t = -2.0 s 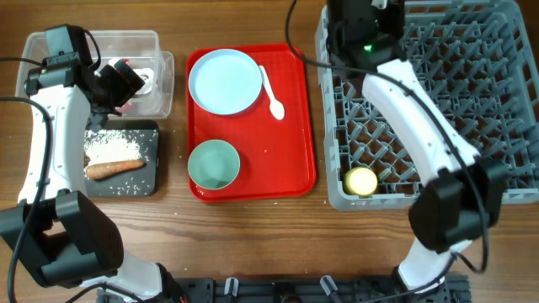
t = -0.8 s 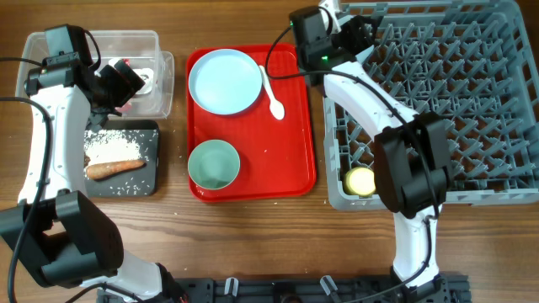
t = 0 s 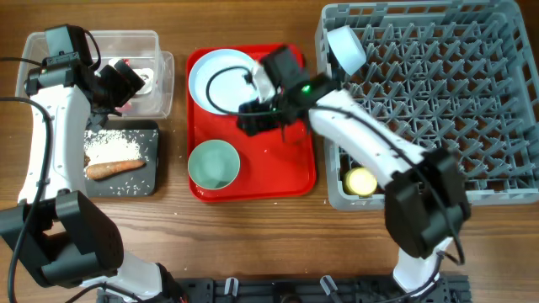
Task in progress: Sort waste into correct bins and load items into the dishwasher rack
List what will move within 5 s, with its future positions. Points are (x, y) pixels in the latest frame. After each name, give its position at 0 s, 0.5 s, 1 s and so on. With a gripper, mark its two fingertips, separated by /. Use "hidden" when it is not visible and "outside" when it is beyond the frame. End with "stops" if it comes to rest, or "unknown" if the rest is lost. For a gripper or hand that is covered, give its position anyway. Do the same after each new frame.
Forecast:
green bowl: (214, 164) (217, 160) (220, 156) (248, 143) (312, 115) (376, 87) (360, 106) (350, 120) stops
light blue plate: (225, 82) (225, 82) (225, 82) (225, 82) (225, 82) (225, 82) (225, 82) (225, 82) (225, 82) (225, 82) (225, 98)
robot's right gripper: (239, 126)/(261, 120) (237, 152)/(249, 151) (240, 153)/(245, 153) (303, 110)/(303, 110) (409, 65)/(410, 65) (383, 79)/(383, 79) (350, 105)/(367, 72) (299, 82)/(329, 54) (247, 84)/(266, 85) (250, 96)/(261, 100) (262, 109)/(262, 109)

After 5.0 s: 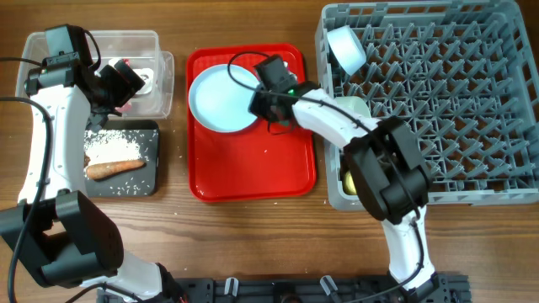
light blue plate: (225, 98) (247, 94) (353, 49) (422, 43) (408, 48) (402, 59) (399, 64) stops
white plastic spoon: hidden hidden (277, 90) (277, 90) (277, 90) (277, 90) (277, 90) (277, 90) (276, 89) (261, 63) (249, 41)
robot's right gripper: (262, 109)/(262, 109) (293, 114)/(293, 114) (430, 60)/(431, 60) (482, 34)/(483, 34) (443, 34)/(443, 34) (392, 57)/(434, 38) (276, 45)/(308, 36) (278, 96)/(297, 88) (286, 103)/(300, 97) (290, 102)/(295, 100) (270, 73)/(286, 71)

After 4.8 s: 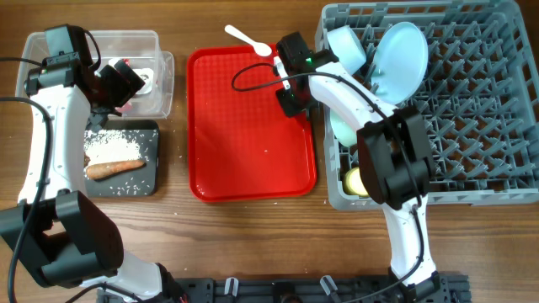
white plastic spoon: (249, 41) (249, 41) (249, 41) (250, 40) (253, 36) (348, 53) (467, 78) (417, 137) (392, 145) (370, 151) (370, 151)
robot's right gripper: (288, 108)/(301, 103) (257, 54)/(267, 59) (255, 49)/(271, 57) (261, 48)/(271, 54) (264, 49)/(264, 49) (286, 24)/(287, 24) (482, 100)/(483, 100) (438, 146)/(439, 146) (426, 144)/(439, 149) (423, 102)/(460, 115) (457, 102)/(497, 139)

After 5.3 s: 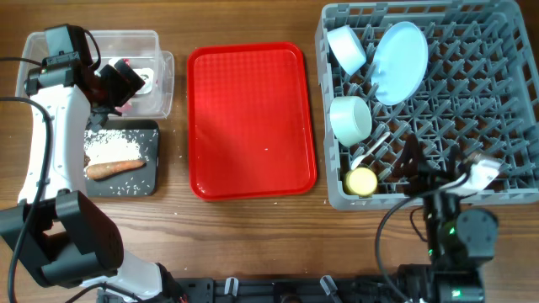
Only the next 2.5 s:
robot's left gripper: (108, 115)/(138, 86) (108, 115)/(138, 86) (114, 108)/(146, 80) (122, 125)/(166, 113) (128, 157)/(173, 154) (135, 162)/(178, 158)
robot's right gripper: (411, 135)/(452, 145) (389, 152)/(430, 153) stops

